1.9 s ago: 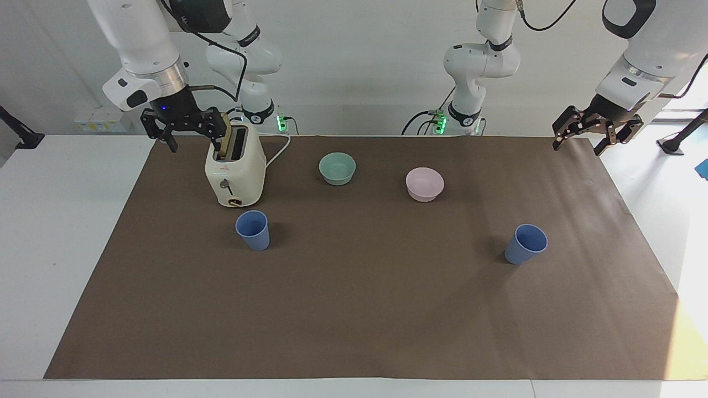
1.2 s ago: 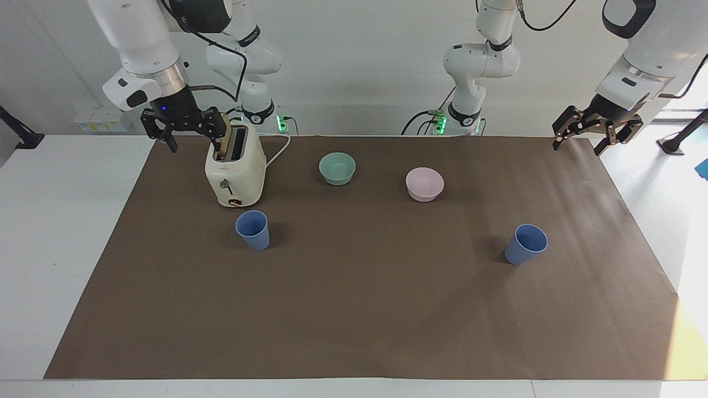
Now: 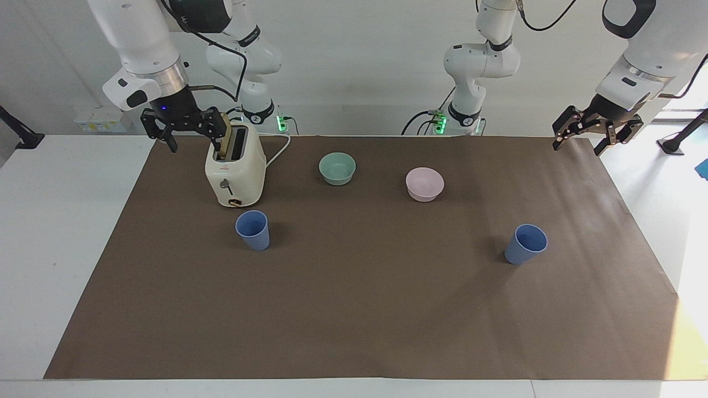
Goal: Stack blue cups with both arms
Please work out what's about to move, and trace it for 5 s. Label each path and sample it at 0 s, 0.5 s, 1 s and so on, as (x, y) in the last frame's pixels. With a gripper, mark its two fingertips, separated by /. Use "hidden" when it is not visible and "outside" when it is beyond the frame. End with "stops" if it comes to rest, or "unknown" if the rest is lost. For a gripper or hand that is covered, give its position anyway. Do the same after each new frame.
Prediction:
blue cup: (525, 243) (525, 243) (525, 243) (525, 243) (525, 243) (525, 243) (525, 243) (525, 243) (525, 243) (524, 242) (503, 239)
robot's left gripper: (558, 148)/(597, 152) (558, 148)/(597, 152) (558, 148)/(597, 153) (563, 153)/(603, 158) (561, 183)/(600, 187) (554, 209)/(592, 212) (546, 233)/(581, 235) (539, 246)/(572, 249) (533, 247)/(552, 248) (538, 247)/(539, 247) (504, 241)/(506, 241)

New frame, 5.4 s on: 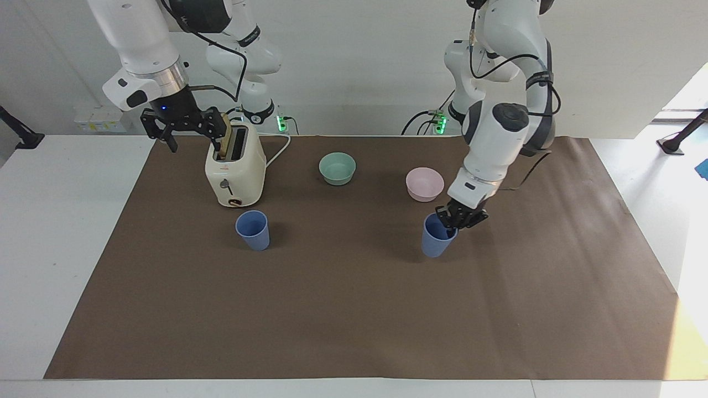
blue cup: (438, 234) (388, 226) (377, 224) stops
blue cup: (253, 229) (253, 229) (253, 229) (253, 229) (253, 229) (253, 229) (253, 229) (255, 230) (257, 230) (298, 211) (342, 193)
robot's left gripper: (453, 237)/(455, 237) (393, 228)/(394, 228) (383, 227)/(395, 227) (406, 217)/(438, 217) (485, 182)/(522, 185) (547, 158)/(587, 162) (554, 158)/(594, 161) (548, 152)/(587, 157) stops
robot's right gripper: (177, 149)/(217, 148) (177, 149)/(217, 148) (177, 149)/(217, 148) (177, 148)/(217, 147) (180, 159)/(218, 158) (203, 214)/(237, 212) (222, 229)/(253, 227) (232, 232)/(249, 231) (244, 230)/(246, 230) (300, 197)/(302, 197) (355, 180)/(357, 180)

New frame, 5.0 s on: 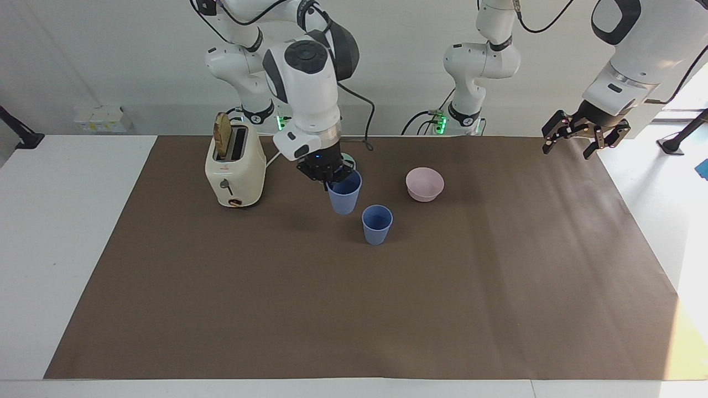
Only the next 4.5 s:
blue cup: (344, 192) (375, 192) (378, 206) (377, 213) (377, 221) stops
robot's right gripper: (356, 180)/(358, 180) (365, 193)/(366, 193) (362, 204)/(363, 204) (357, 214)/(369, 214) (331, 201)/(365, 203) (255, 162)/(295, 165) (193, 133)/(237, 136) (163, 154)/(206, 155) (163, 153)/(206, 155) (170, 154)/(211, 154)

